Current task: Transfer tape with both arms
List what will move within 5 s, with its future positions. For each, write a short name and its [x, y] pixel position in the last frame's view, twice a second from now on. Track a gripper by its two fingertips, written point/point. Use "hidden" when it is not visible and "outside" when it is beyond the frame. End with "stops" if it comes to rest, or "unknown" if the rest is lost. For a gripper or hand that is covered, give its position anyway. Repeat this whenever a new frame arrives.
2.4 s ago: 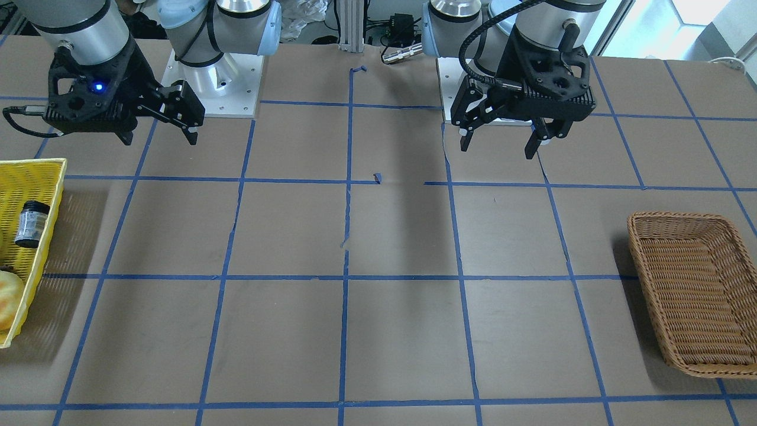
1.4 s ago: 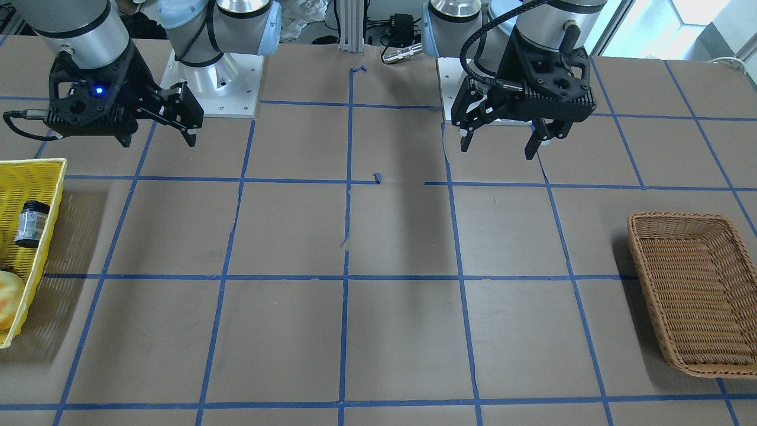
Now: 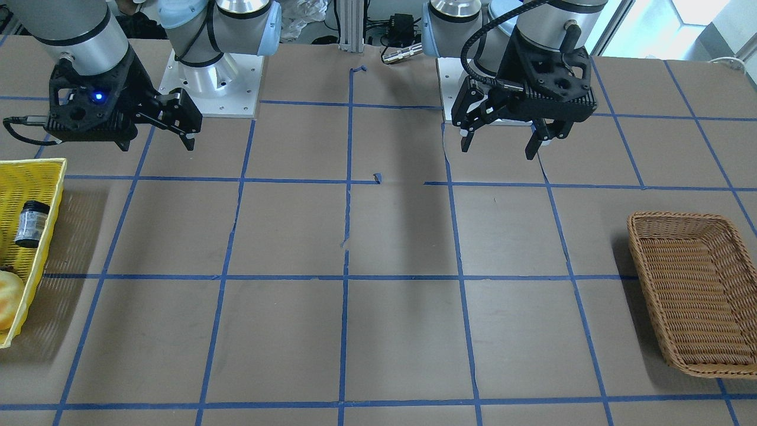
yellow tape roll: hidden hidden hidden hidden hidden hidden hidden hidden hidden [146, 270] [259, 318]
robot's right gripper: [190, 146]/[131, 147] [170, 153]/[111, 151] [39, 184]/outside outside outside [4, 222]/outside outside outside [7, 212]/outside [173, 258]/[162, 255] [307, 320]/[297, 315]

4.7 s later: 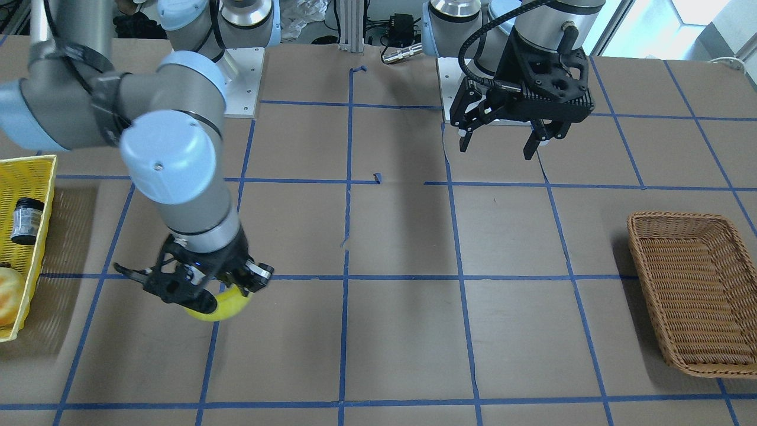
yellow tape roll: [218, 299] [289, 332] [339, 353] [343, 350] [348, 347] [350, 346] [350, 346] [350, 346] [405, 337] [475, 327] [544, 317]
robot's left gripper: [524, 155]/[465, 148] [522, 160]/[464, 154] [507, 186]/[452, 179] [477, 200]/[425, 191] [470, 219]/[418, 209] [445, 270]/[395, 263] [411, 314]/[362, 313] [407, 343]/[363, 344] [388, 348]/[373, 348] [427, 348]/[416, 347] [580, 321]/[568, 320]
robot's right gripper: [242, 287]/[231, 283] [330, 338]/[321, 332] [368, 355]/[359, 347] [379, 355]/[345, 331] [293, 311]/[242, 292] [211, 203]/[154, 194] [221, 172]/[166, 166] [228, 162]/[173, 160] [222, 152]/[166, 148] [219, 147]/[162, 143] [219, 145]/[162, 140]

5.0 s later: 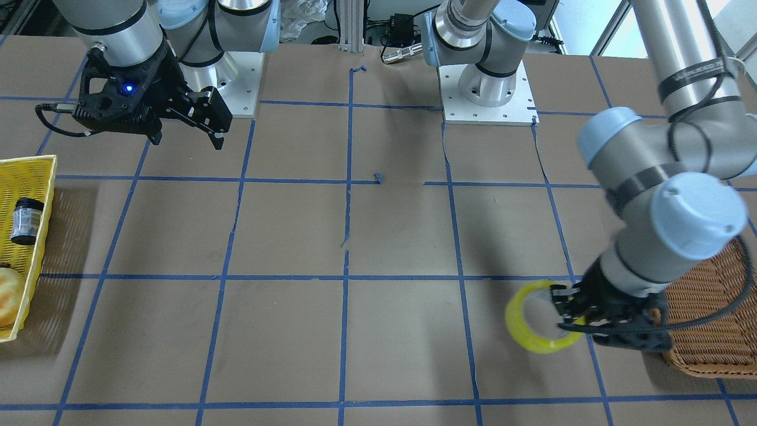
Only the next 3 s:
yellow tape roll: [543, 317] [609, 308] [676, 298] [705, 298] [698, 305] stops
robot's left gripper: [577, 322]/[565, 321] [729, 293]/[716, 290] [751, 296]/[740, 293] [743, 309]/[724, 303] [705, 280]/[658, 271] [581, 208]/[525, 204] [530, 147]/[471, 144]

